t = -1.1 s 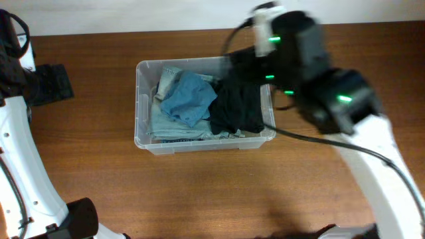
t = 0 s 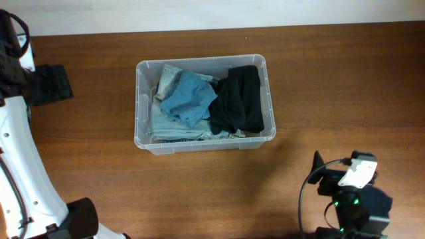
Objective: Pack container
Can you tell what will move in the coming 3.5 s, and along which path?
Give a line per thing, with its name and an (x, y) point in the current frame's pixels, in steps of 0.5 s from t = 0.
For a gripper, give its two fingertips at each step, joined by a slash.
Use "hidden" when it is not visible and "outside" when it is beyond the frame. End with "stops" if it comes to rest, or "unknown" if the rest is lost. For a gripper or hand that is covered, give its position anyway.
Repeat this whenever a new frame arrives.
robot's left gripper: (16, 100)/(63, 88) (16, 100)/(63, 88) (16, 100)/(63, 88) (21, 124)/(70, 112) (69, 134)/(111, 129) (106, 158)/(142, 159) stops
robot's right gripper: (316, 153)/(352, 157) (306, 161)/(339, 164) stops

